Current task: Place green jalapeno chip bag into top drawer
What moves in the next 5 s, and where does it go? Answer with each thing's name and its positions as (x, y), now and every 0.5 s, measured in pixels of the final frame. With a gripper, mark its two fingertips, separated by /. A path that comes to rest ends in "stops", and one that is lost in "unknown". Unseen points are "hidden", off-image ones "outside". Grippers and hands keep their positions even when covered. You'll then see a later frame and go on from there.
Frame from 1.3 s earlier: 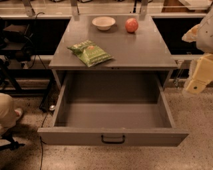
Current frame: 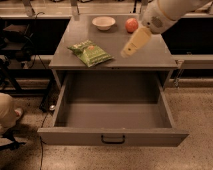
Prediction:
green jalapeno chip bag: (90, 53) (90, 53) (90, 53) (90, 53) (90, 53) (90, 53) (90, 53) (90, 51) (94, 51) (117, 52) (125, 53)
robot gripper with yellow fingers: (124, 55)/(145, 22) (110, 51)/(131, 23) (100, 51)/(121, 26) (93, 53)/(113, 30) (86, 55)/(105, 35) (81, 57)/(100, 37) (80, 57)/(95, 39) (83, 55)/(90, 45) (90, 54)/(94, 48) (113, 55)/(116, 49) (121, 56)/(124, 49)

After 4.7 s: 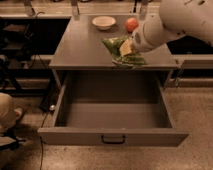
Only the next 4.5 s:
green jalapeno chip bag: (124, 53) (127, 56) (130, 63) (128, 74) (127, 85) (122, 89) (115, 94) (114, 95) (112, 97) (112, 101)
robot gripper with yellow fingers: (120, 55)/(123, 49) (122, 58)/(125, 52) (124, 66)/(127, 59) (123, 76)/(126, 70) (121, 86)/(124, 80) (116, 91)/(119, 85) (111, 96)/(113, 90) (109, 96)/(111, 91) (107, 97)/(110, 92) (100, 97)/(112, 87)

